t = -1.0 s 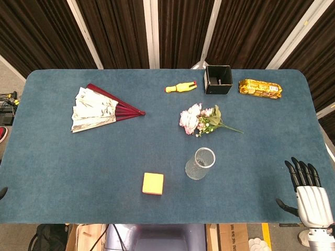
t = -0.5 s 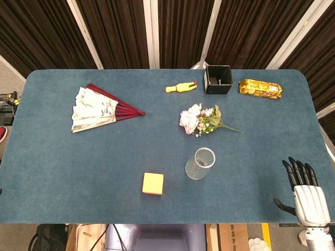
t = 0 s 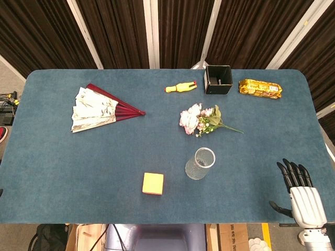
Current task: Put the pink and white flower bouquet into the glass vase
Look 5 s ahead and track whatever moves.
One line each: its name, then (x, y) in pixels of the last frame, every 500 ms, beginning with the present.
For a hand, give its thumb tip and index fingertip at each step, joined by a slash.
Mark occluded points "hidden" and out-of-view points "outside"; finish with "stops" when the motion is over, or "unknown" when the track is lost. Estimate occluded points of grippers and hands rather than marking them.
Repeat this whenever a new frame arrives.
pink and white flower bouquet: (203, 120) (203, 120) (203, 120) (203, 120) (203, 120) (203, 120) (200, 123) (203, 127) (205, 119) (211, 103) (226, 78)
right robot hand: (270, 202)/(277, 163) (259, 185)/(263, 146) (244, 158)/(248, 119) (218, 142)/(223, 106) (206, 138)/(211, 105) (201, 135)/(205, 106) (195, 135)/(197, 111) (199, 132)/(199, 114) (205, 123)/(204, 106) (216, 108)/(215, 91) (233, 89)/(233, 66)

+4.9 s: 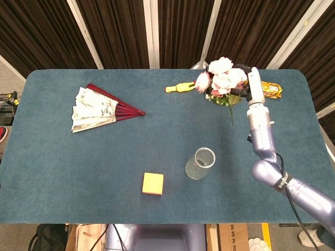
pink and white flower bouquet: (223, 82) (236, 63) (237, 75) (230, 92) (222, 105) (218, 114) (212, 123) (205, 130) (195, 133) stops
right robot hand: (230, 92)/(229, 71) (245, 77)/(246, 48) (244, 92)/(247, 60) (238, 110)/(240, 78) (231, 120)/(233, 93) (227, 129)/(229, 102) (221, 137)/(222, 109) (215, 143)/(215, 115) (200, 148)/(202, 110) (211, 158)/(224, 115) (255, 172)/(272, 130)

